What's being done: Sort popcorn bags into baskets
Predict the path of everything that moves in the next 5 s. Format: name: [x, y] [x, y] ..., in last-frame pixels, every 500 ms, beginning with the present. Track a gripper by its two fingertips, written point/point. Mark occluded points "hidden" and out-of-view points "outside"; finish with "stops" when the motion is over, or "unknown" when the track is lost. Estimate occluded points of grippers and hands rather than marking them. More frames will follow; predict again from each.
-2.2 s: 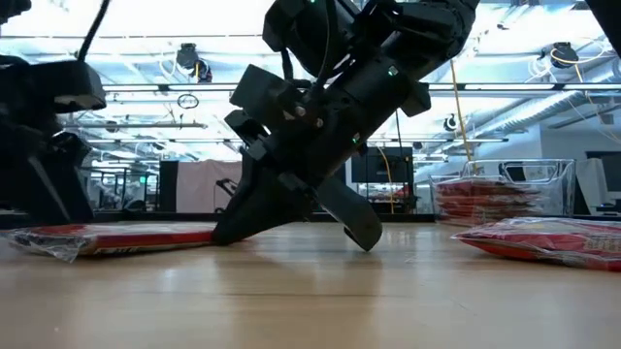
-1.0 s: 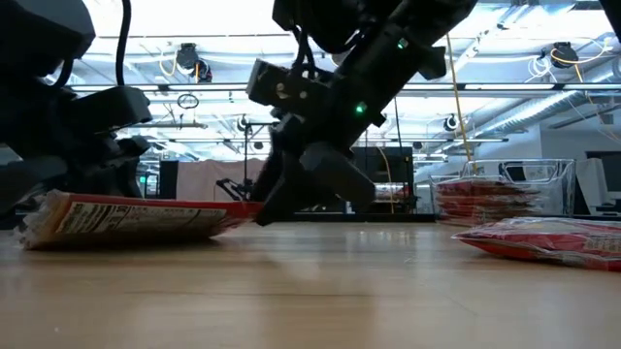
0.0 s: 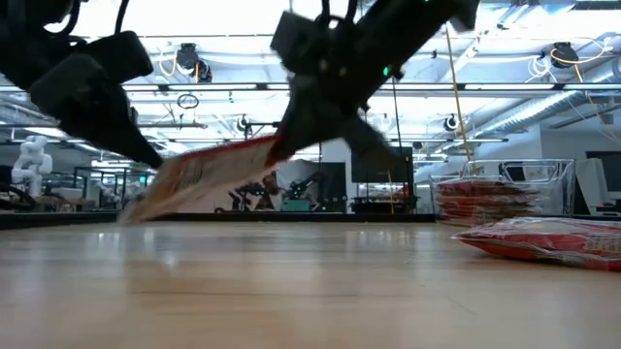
red popcorn bag: [202, 177] [247, 132] [292, 87] [338, 42] [330, 62] [322, 81] [319, 60] [324, 56] [328, 52] stops
robot's left gripper: [167, 166]/[166, 165] [234, 99]/[235, 75] [253, 99]/[259, 67] [291, 83]/[291, 32] [328, 65]/[327, 32] [325, 68]/[325, 62] [315, 44]/[315, 40] [317, 45]/[317, 42] [318, 37]/[319, 33] stops
robot's right gripper: [282, 148]/[282, 147] [344, 69]/[344, 69] [388, 54]/[387, 53] [378, 40]/[378, 39] [365, 61]/[365, 59] [371, 67]/[369, 55] [393, 65]/[400, 63] [367, 57]/[370, 76] [360, 26]/[360, 59] [355, 38]/[355, 53] [354, 39]/[354, 49]

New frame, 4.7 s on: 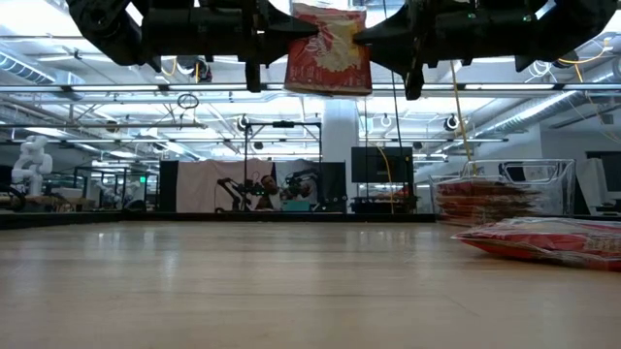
red popcorn bag: [329, 50] [329, 52] [328, 56] [359, 72] [408, 98] [451, 130] [466, 142] [466, 148] [470, 155] [476, 169] [484, 182]
robot's left gripper: [316, 34]/[317, 31] [315, 38]/[316, 34] [315, 40]/[316, 37] [312, 63]/[319, 34] [313, 75]/[319, 54] [315, 68]/[319, 46] [315, 63]/[317, 40] [315, 61]/[317, 38] [315, 55]/[315, 31] [315, 56]/[315, 31] [314, 61]/[317, 39]
robot's right gripper: [354, 40]/[354, 50] [349, 37]/[348, 51] [341, 51]/[341, 52] [368, 61]/[368, 61] [415, 79]/[416, 80] [456, 120]/[456, 120] [466, 126]/[467, 127] [466, 133]/[467, 134] [466, 133]/[470, 136] [465, 132]/[470, 135] [480, 144]/[485, 145]

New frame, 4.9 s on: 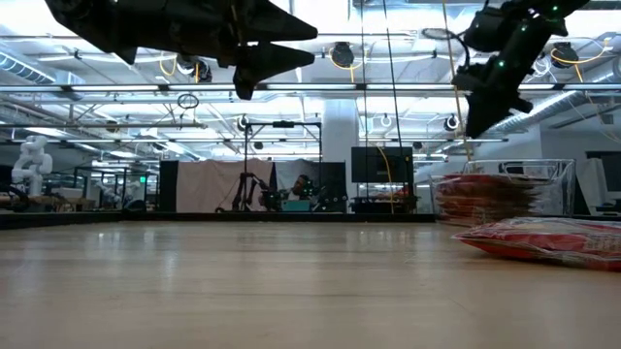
red popcorn bag: [558, 243] [558, 243] [558, 243] [558, 243] [558, 243] [558, 243] [524, 244] [493, 244] [468, 241] [418, 238] [354, 237]
robot's left gripper: [314, 59]/[316, 36] [314, 66]/[317, 45] [313, 68]/[317, 46] [312, 62]/[316, 38] [301, 63]/[307, 38] [268, 63]/[274, 26] [371, 28]/outside [406, 36]/outside [375, 204]/[398, 203] [299, 202]/[313, 213] [291, 174]/[302, 177]
robot's right gripper: [470, 135]/[475, 136] [491, 175]/[491, 175] [479, 176]/[479, 176] [459, 139]/[459, 139] [433, 141]/[433, 142] [477, 172]/[477, 172] [477, 268]/[477, 268] [415, 159]/[415, 159] [489, 170]/[489, 170] [497, 198]/[497, 199] [425, 160]/[425, 160]

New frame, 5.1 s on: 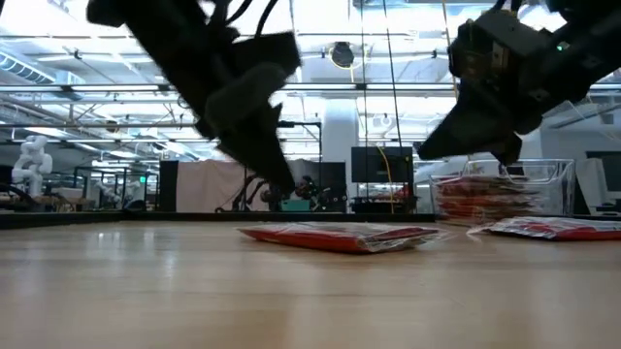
red popcorn bag: [342, 237] [342, 237] [350, 237] [352, 237] [356, 234] [362, 223] [358, 199] [346, 163] [378, 100] [420, 97] [442, 111]
robot's left gripper: [283, 183]/[293, 187] [273, 216]/[283, 219] [279, 219]/[289, 222] [293, 192]/[305, 192] [299, 234]/[311, 236] [296, 247]/[306, 250] [307, 225]/[316, 230] [270, 130]/[280, 131] [267, 127]/[278, 130] [285, 125]/[296, 127] [292, 128]/[303, 129]
robot's right gripper: [420, 152]/[420, 153] [482, 150]/[482, 151] [458, 158]/[458, 158] [414, 185]/[417, 189] [390, 224]/[401, 238] [358, 201]/[368, 216] [355, 196]/[356, 199] [346, 154]/[347, 154] [386, 83]/[386, 84] [432, 81]/[433, 81] [443, 94]/[444, 95]

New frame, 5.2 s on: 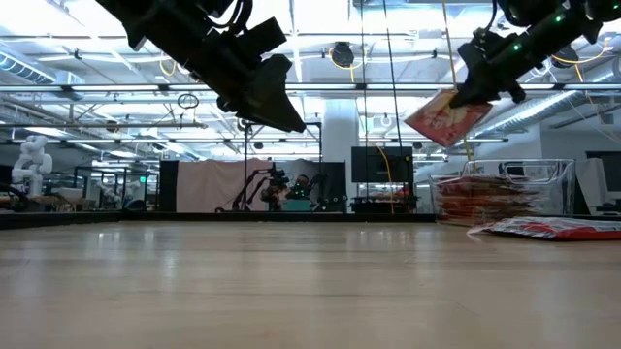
red popcorn bag: [448, 118] [462, 134] [473, 149] [475, 156] [480, 168] [482, 175] stops
red popcorn bag: [557, 229] [557, 229] [557, 229] [557, 229] [557, 229] [557, 229] [557, 229] [557, 229] [557, 229] [548, 229] [502, 231]
robot's left gripper: [292, 128]/[303, 129] [293, 127]/[304, 128] [293, 127]/[304, 128] [293, 127]/[304, 128] [293, 128]/[304, 128] [300, 125]/[311, 124] [300, 125]/[311, 124] [299, 126]/[310, 124] [300, 125]/[312, 122] [302, 119]/[314, 113] [305, 111]/[317, 102]
robot's right gripper: [452, 103]/[452, 103] [470, 119]/[471, 119] [475, 134]/[475, 134] [477, 137]/[480, 137] [472, 134]/[481, 134] [469, 160]/[472, 160] [476, 168]/[476, 168] [447, 131]/[447, 131] [482, 160]/[483, 160] [526, 209]/[526, 209] [470, 233]/[470, 233]

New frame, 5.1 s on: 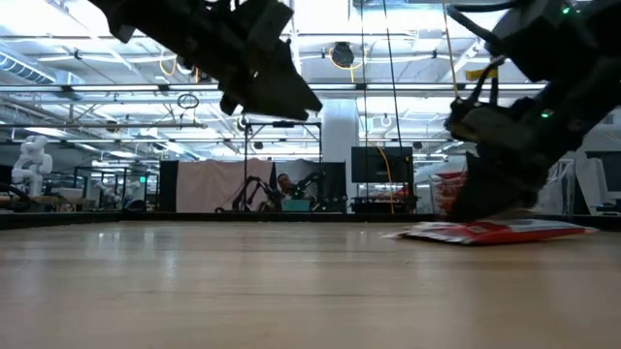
red popcorn bag: [493, 232] [454, 232] [454, 232] [453, 226] [451, 220] [438, 214] [397, 197] [370, 187] [365, 181] [358, 177] [342, 178]
robot's left gripper: [308, 115]/[320, 106] [355, 157]/[369, 147] [402, 209]/[408, 210] [381, 231]/[384, 232] [380, 233]/[383, 234] [378, 224]/[381, 224] [379, 104]/[387, 101] [373, 142]/[407, 154] [355, 161]/[385, 179] [375, 172]/[379, 176] [357, 131]/[360, 131]
robot's right gripper: [450, 229]/[450, 229] [418, 167]/[418, 167] [557, 201]/[556, 200] [572, 236]/[547, 224] [521, 220]/[501, 204] [510, 216]/[509, 215] [443, 175]/[443, 175] [416, 155]/[416, 155] [414, 155]/[414, 155] [417, 155]/[417, 155] [417, 90]/[414, 97]

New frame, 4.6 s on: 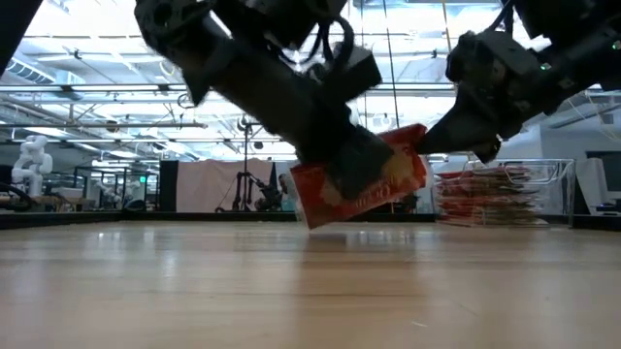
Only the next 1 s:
red popcorn bag: [357, 176] [338, 178] [318, 180]
robot's left gripper: [373, 165]/[376, 168] [351, 126]/[352, 126] [317, 163]/[317, 163]
robot's right gripper: [416, 148]/[416, 149] [418, 89]/[414, 96] [386, 71]/[387, 80]

